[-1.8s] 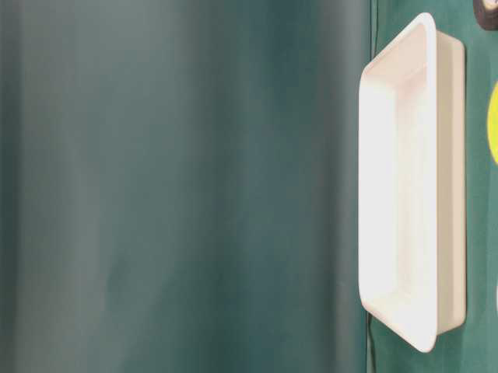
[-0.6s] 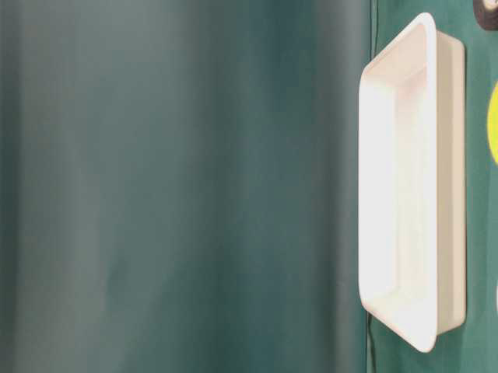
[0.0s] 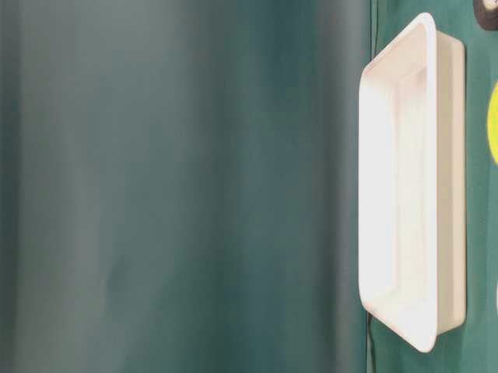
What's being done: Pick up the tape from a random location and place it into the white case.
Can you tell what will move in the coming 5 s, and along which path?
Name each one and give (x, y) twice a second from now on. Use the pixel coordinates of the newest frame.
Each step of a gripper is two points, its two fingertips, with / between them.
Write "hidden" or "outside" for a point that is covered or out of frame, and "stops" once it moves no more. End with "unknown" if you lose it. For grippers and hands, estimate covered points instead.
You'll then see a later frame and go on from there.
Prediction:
left gripper: outside outside outside outside (40, 163)/(51, 166) (33, 140)/(43, 144) (45, 122)/(54, 123) (125, 156)/(129, 137) (204, 190)/(205, 152) (264, 202)/(253, 158) (313, 202)/(286, 159)

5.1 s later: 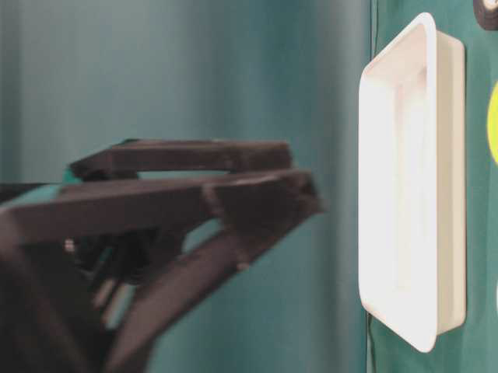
red tape roll: hidden hidden hidden hidden hidden hidden hidden hidden (487, 260) (297, 251) (66, 271)
left gripper: (321, 202)/(290, 159) outside outside outside outside outside outside outside (496, 249)/(476, 214) (319, 238)/(293, 199) (118, 253)/(138, 219)

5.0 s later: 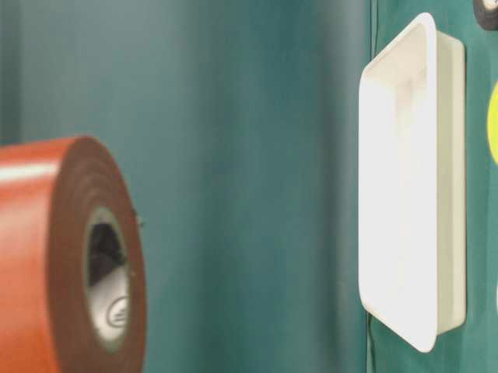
red tape roll: (66, 270) (64, 276) (89, 251) (149, 218) (182, 224) (193, 250) (200, 218) (209, 185) (243, 193) (331, 208) (369, 207)
left gripper: (118, 253)/(138, 219) (116, 262)/(135, 226) (139, 236)/(152, 212) (178, 212)/(184, 204) (197, 225)/(201, 221) (203, 251)/(207, 249) (208, 220)/(212, 219) (216, 188)/(219, 188) (251, 195)/(252, 198) (336, 208)/(336, 214) (375, 210)/(370, 215)

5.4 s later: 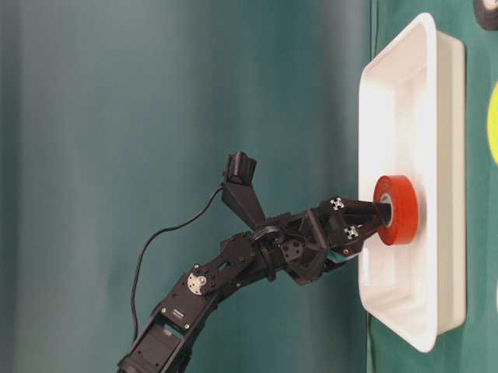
red tape roll: (395, 210) (405, 209) (410, 208) stops
left gripper: (402, 211)/(395, 215) (403, 203)/(390, 211) (397, 198)/(379, 211) (329, 201)/(314, 218) (263, 203)/(253, 221) (249, 210)/(240, 226) (245, 213)/(238, 216) (221, 226)/(216, 221) outside outside outside

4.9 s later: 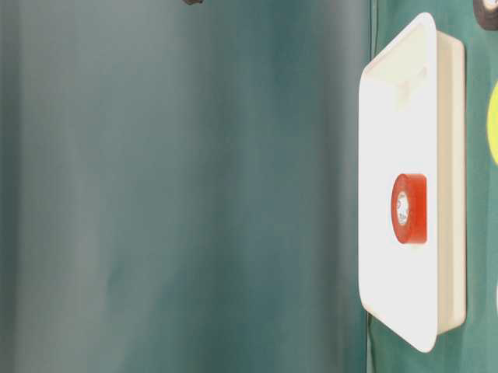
right gripper: (191, 4)/(198, 2) outside outside (177, 96)/(189, 54) (174, 248)/(177, 225) (176, 336)/(173, 326) (227, 352)/(221, 349) (302, 332)/(295, 334) (331, 317)/(325, 321) (343, 308)/(338, 313) (369, 310)/(362, 314)

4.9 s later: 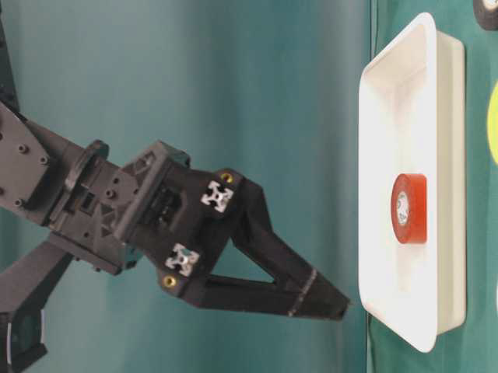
white tape roll: (496, 299) (496, 299) (496, 299) hidden hidden hidden (455, 303) (370, 284) (279, 273) (228, 269) (228, 269)
right gripper: (347, 309)/(341, 313) (469, 315)/(457, 315) (496, 320)/(496, 320) outside outside outside (493, 319)/(479, 315) (404, 296)/(395, 294) (305, 284)/(299, 282) (251, 280)/(246, 279) (251, 280)/(246, 278)

